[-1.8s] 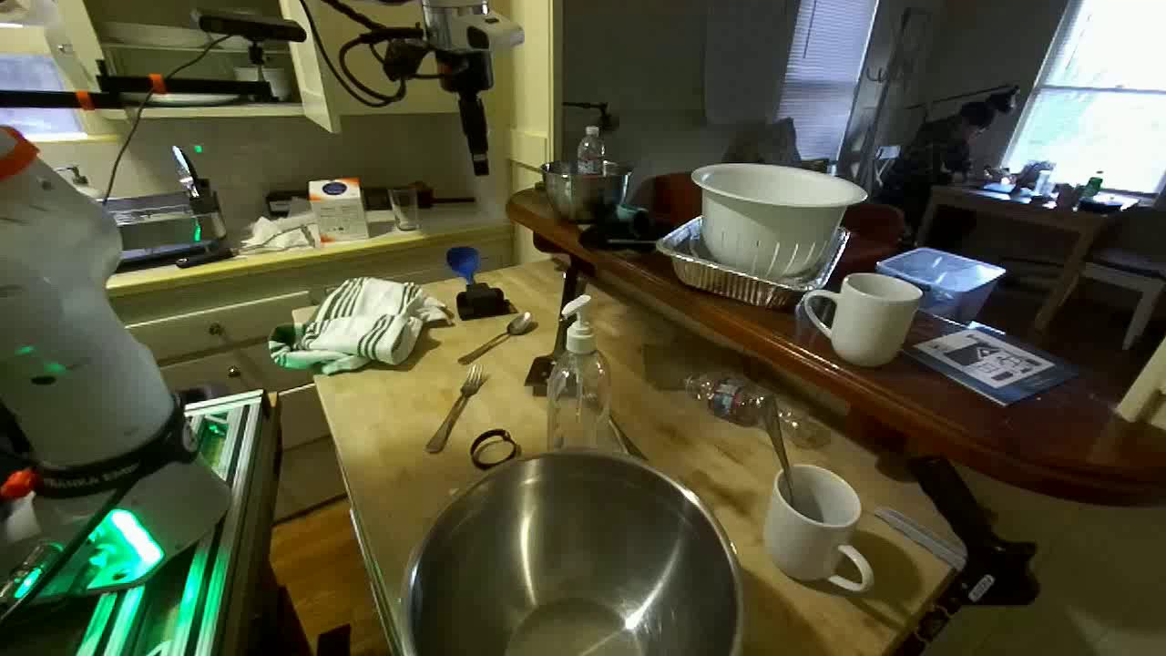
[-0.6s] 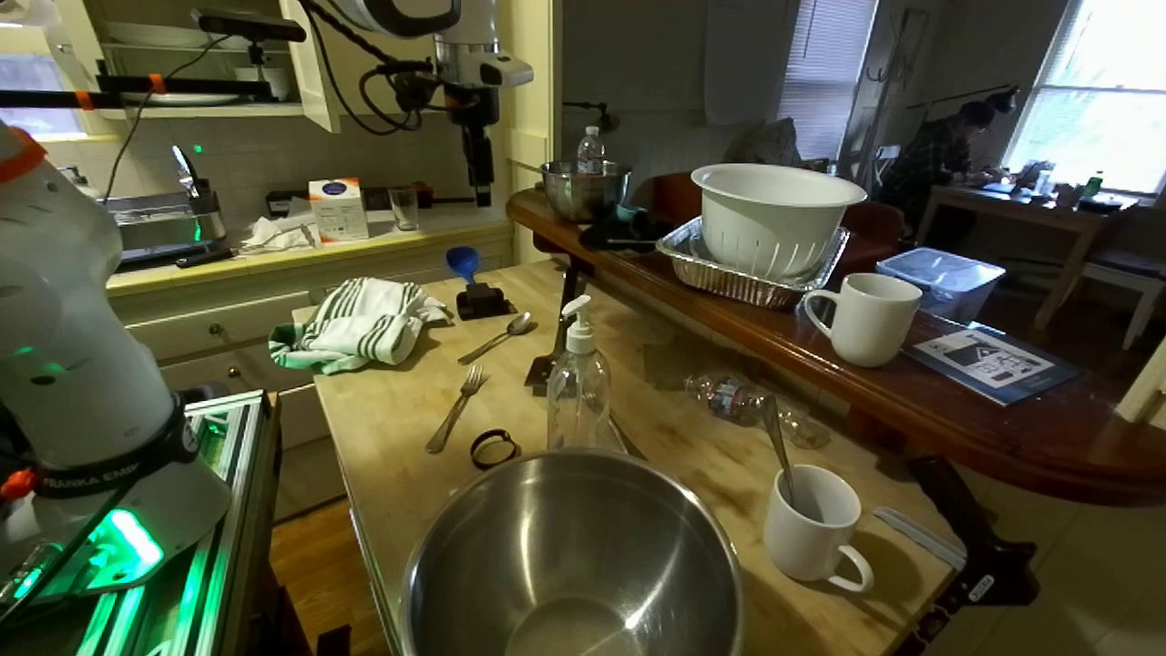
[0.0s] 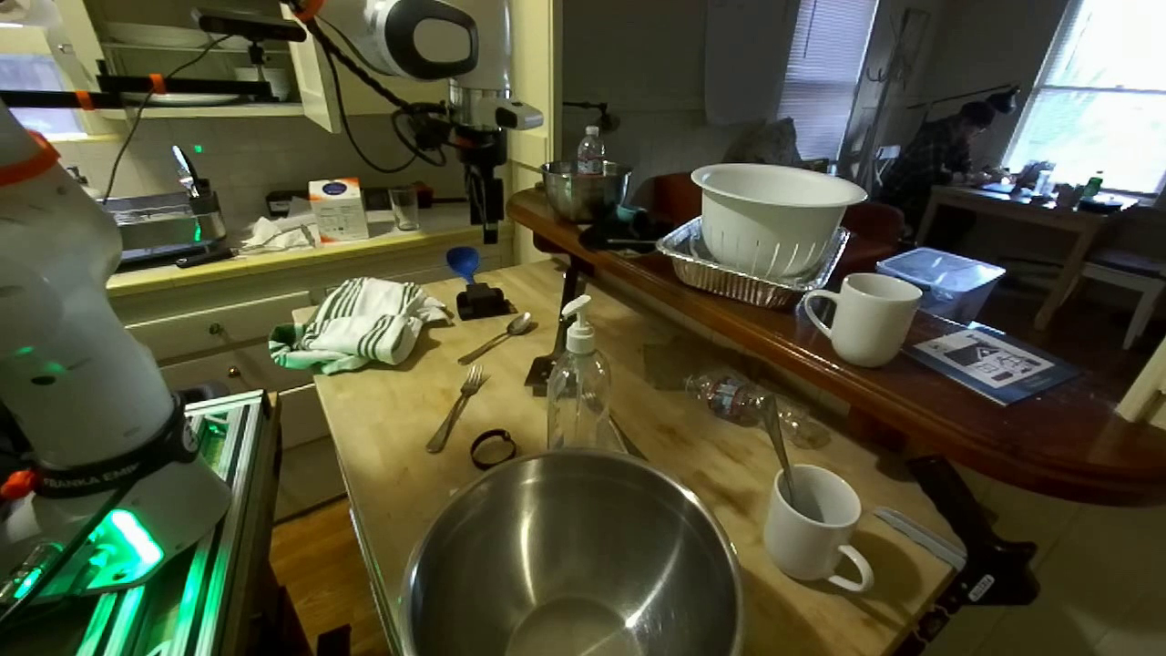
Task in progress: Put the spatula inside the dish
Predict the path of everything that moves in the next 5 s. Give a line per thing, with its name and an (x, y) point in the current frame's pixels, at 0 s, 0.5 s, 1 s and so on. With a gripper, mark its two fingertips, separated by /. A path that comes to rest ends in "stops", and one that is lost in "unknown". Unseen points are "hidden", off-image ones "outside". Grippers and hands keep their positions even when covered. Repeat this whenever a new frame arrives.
slotted metal spatula with black handle: (557, 333) (557, 333) (557, 333) (557, 333) (557, 333) (557, 333) (557, 333) (557, 333) (557, 333) (539, 337) (520, 340)
gripper: (491, 243)/(478, 226) (499, 252)/(467, 235) (506, 274)/(465, 257) (527, 273)/(485, 262) (559, 296)/(517, 296) (568, 282)/(527, 285) (582, 292)/(543, 294) (580, 301)/(543, 302) (583, 310)/(551, 309) (572, 309)/(558, 306) (560, 312)/(548, 309)

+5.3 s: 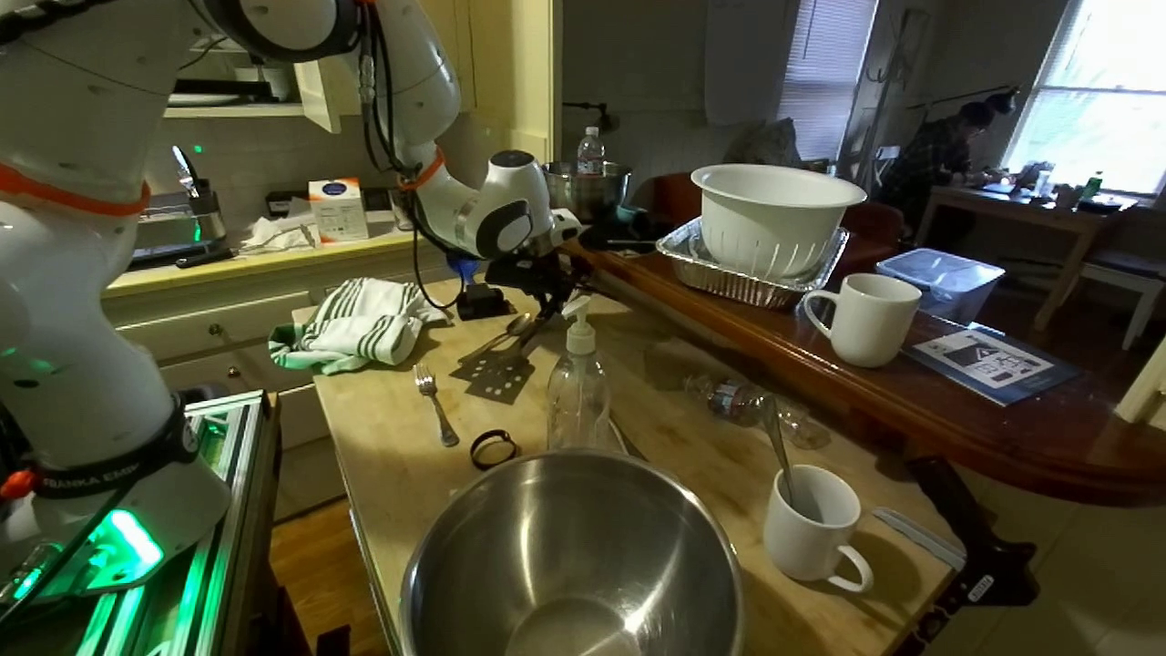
slotted metal spatula with black handle: (519, 339) (507, 336) (496, 343) (478, 355) (496, 341) (536, 297) (523, 242) hidden (481, 299) stops
gripper: (558, 309)/(546, 307) (540, 307)/(526, 306) (524, 301)/(509, 300) (496, 273)/(480, 273) (509, 235)/(492, 236) (538, 200)/(520, 203) (558, 126)/(541, 132) (545, 152)/(529, 157) (514, 251)/(497, 250) (472, 278)/(451, 277) (469, 284)/(435, 284)

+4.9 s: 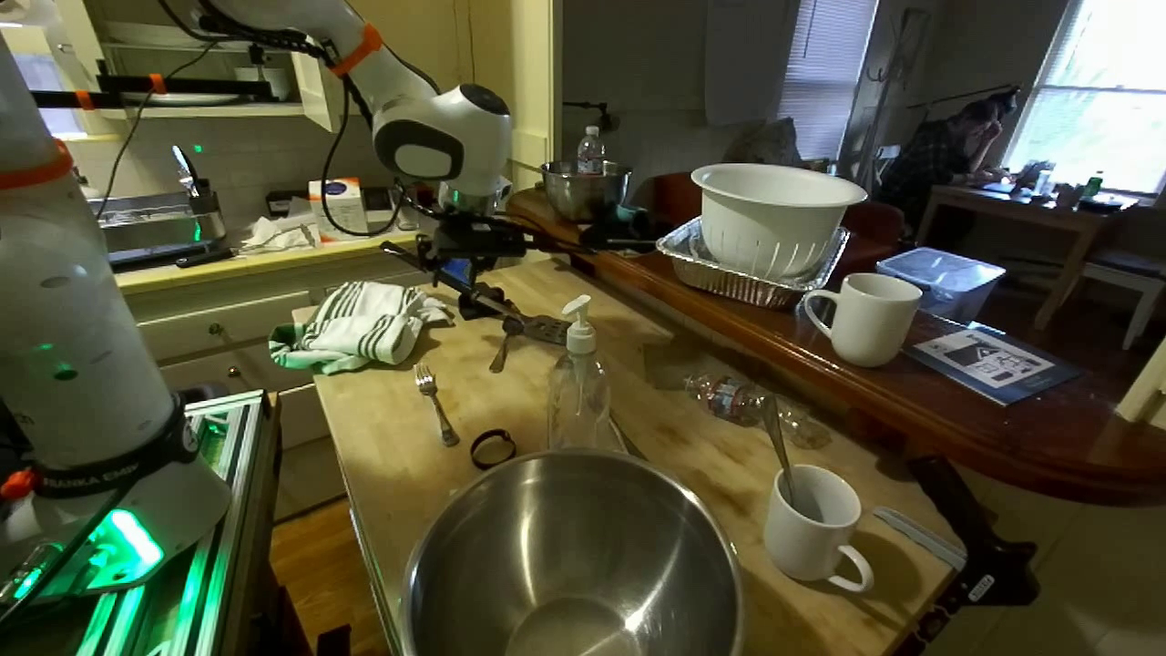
slotted metal spatula with black handle: (485, 301) (485, 301) (485, 301) (485, 301) (485, 301) (487, 301) (491, 297) (495, 282) (502, 248) (513, 202) (514, 175)
gripper: (469, 284)/(435, 284) (455, 287)/(413, 292) (465, 290)/(434, 300) (472, 287)/(443, 299) (480, 287)/(453, 302) (474, 286)/(455, 297) (472, 288)/(463, 293) (474, 266)/(464, 271) (469, 236)/(458, 239) (481, 174)/(467, 179) (483, 158)/(469, 162)

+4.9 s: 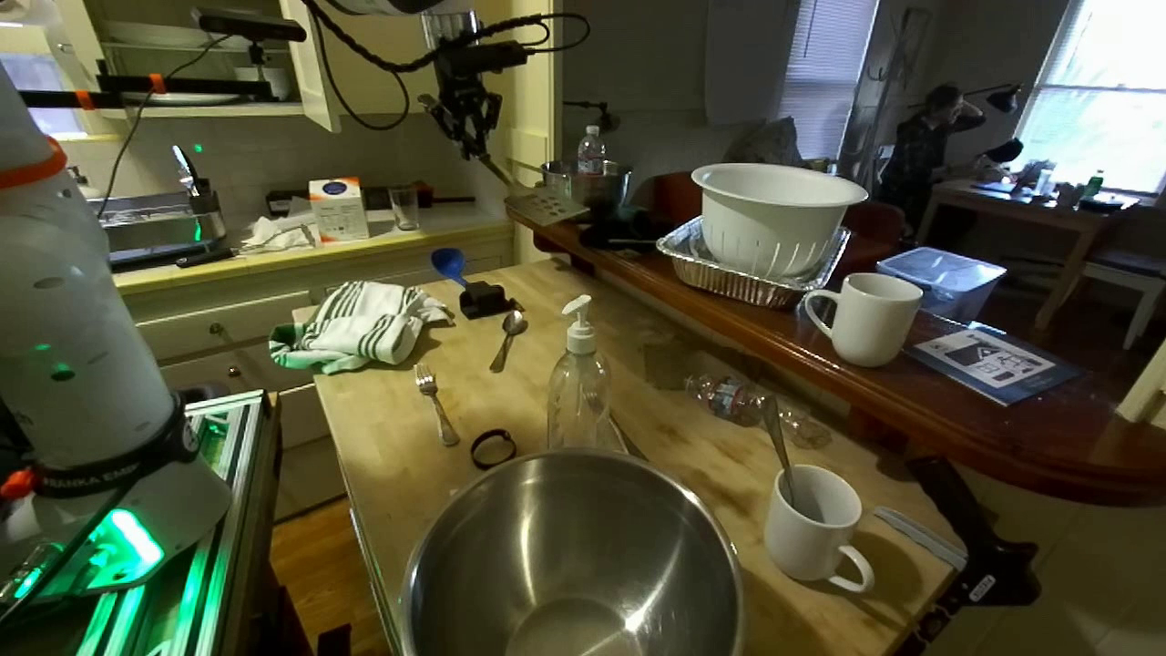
slotted metal spatula with black handle: (510, 179) (539, 155) (584, 57) (600, 45) (665, 46) (707, 69) (725, 67) (728, 66) (727, 83) (741, 109) (744, 132)
gripper: (483, 155)/(469, 160) (508, 131)/(494, 137) (565, 22)/(550, 33) (587, 12)/(572, 24) outside outside outside outside outside (725, 13)/(710, 25) (726, 59)/(711, 69)

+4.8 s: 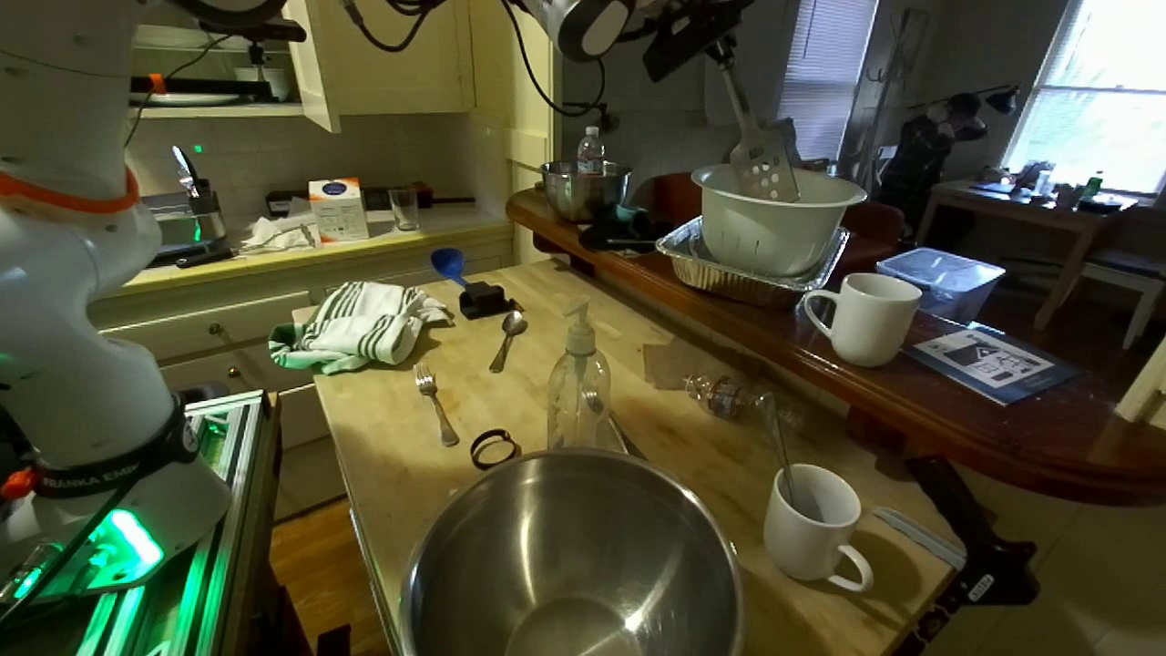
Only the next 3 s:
slotted metal spatula with black handle: (749, 124) (737, 145) (725, 165) (714, 175) hidden hidden hidden
white plastic colander: (772, 219) (770, 217) (766, 215) (756, 215) (741, 196) stops
gripper: (732, 44)/(716, 55) (722, 76)/(706, 86) (722, 99)/(706, 107) (735, 92)/(697, 112) (743, 84)/(695, 108) (742, 73)/(694, 98) (661, 25)/(615, 47)

